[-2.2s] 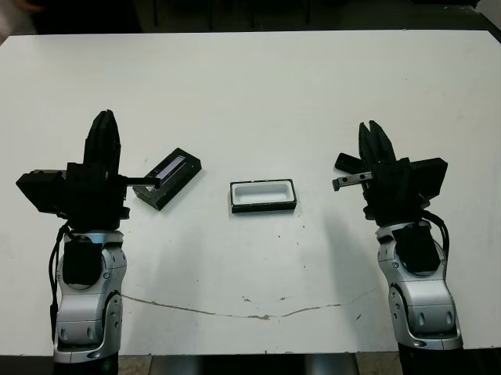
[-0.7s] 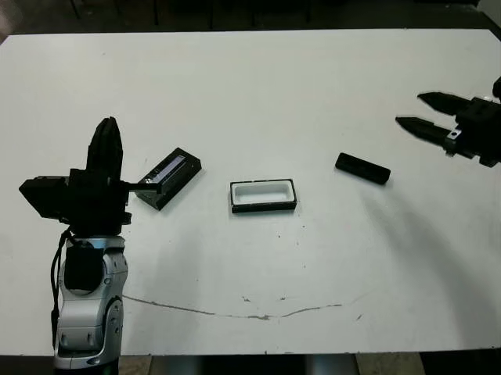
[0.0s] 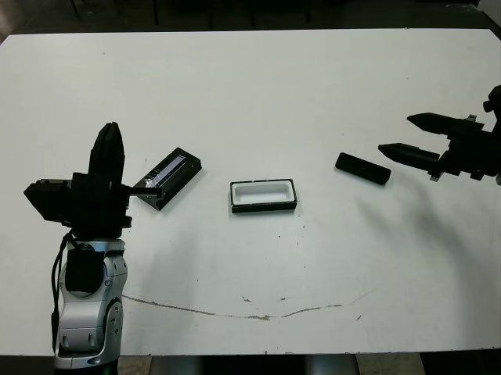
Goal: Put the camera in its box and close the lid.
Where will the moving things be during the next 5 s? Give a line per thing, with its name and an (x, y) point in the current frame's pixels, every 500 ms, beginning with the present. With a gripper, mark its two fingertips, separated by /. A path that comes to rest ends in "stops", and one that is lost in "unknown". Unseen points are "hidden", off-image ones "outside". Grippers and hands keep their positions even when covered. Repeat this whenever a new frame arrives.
slim black camera: (362, 169) (362, 169) (362, 169) (362, 169) (362, 169) (362, 169) (365, 170) (356, 125) (302, 117) (274, 150) (270, 171)
left gripper: (110, 123)/(115, 122) (113, 126)/(119, 125) (112, 127)/(118, 126) (111, 128)/(117, 127) (111, 128)/(117, 128) (111, 129)/(117, 129) (109, 129)/(115, 128) (108, 130)/(114, 129) (111, 133)/(118, 132) stops
right gripper: (378, 147)/(407, 118) (364, 152)/(391, 127) (358, 164)/(385, 140) (353, 176)/(378, 152) (354, 180)/(376, 159) (360, 179)/(377, 162) (373, 184)/(381, 170) (362, 143)/(373, 127) (315, 135)/(322, 112) (290, 162)/(291, 139) (287, 180)/(285, 157)

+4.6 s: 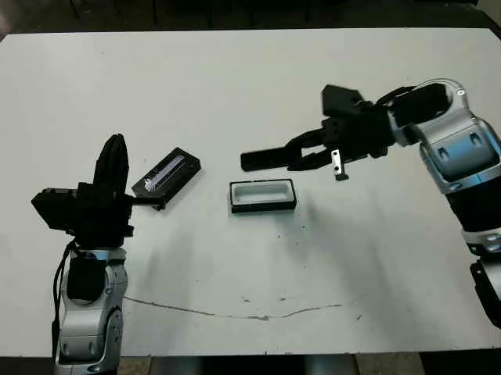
slim black camera: (270, 159) (270, 175) (269, 187) (269, 188) (262, 191) stops
left gripper: (115, 134)/(121, 134) (115, 135)/(121, 134) (114, 135)/(121, 134) (115, 136)/(121, 135) (117, 138)/(123, 138) (117, 140)/(123, 139) (117, 140)/(122, 140) (116, 140)/(122, 139) (115, 124)/(125, 125) (129, 110)/(163, 127) (138, 126)/(182, 154)
right gripper: (287, 169)/(286, 145) (287, 183)/(284, 160) (287, 195)/(283, 172) (286, 196)/(282, 174) (279, 197)/(275, 174) (278, 192)/(273, 162) (279, 187)/(272, 147) (281, 131)/(306, 71) (333, 137)/(365, 107) (355, 142)/(367, 134) (354, 142)/(361, 137)

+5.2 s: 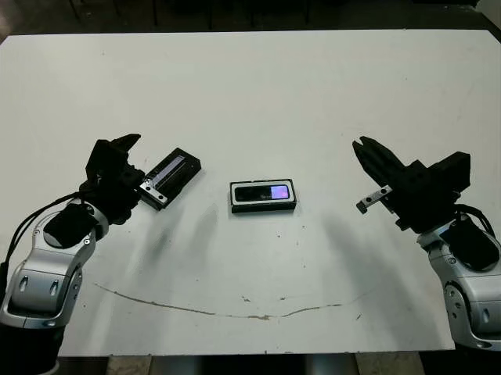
black box lid: (168, 179) (168, 179) (168, 179) (174, 180) (184, 157) (216, 144) (240, 167) (243, 184) (246, 188) (251, 188) (262, 189)
left gripper: (141, 135)/(187, 166) (143, 155)/(186, 187) (145, 167)/(185, 189) (153, 174)/(187, 192) (162, 154)/(193, 175) (197, 137)/(219, 164) (224, 155)/(236, 185) (229, 172)/(237, 202) (232, 178)/(238, 210) (236, 179)/(244, 211) (247, 177)/(256, 211)

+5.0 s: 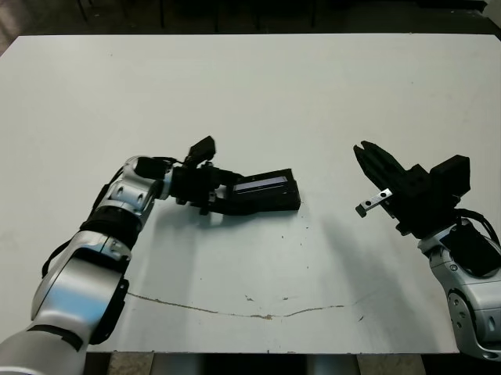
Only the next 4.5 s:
black box lid: (262, 189) (270, 192) (271, 195) (266, 194) stops
left gripper: (247, 177)/(256, 211) (255, 179)/(263, 212) (257, 178)/(263, 214) (244, 177)/(245, 225) (202, 159)/(217, 201) (153, 135)/(187, 169) (231, 140)/(249, 151) (271, 169)/(277, 169) (265, 182)/(270, 184) (233, 189)/(238, 191)

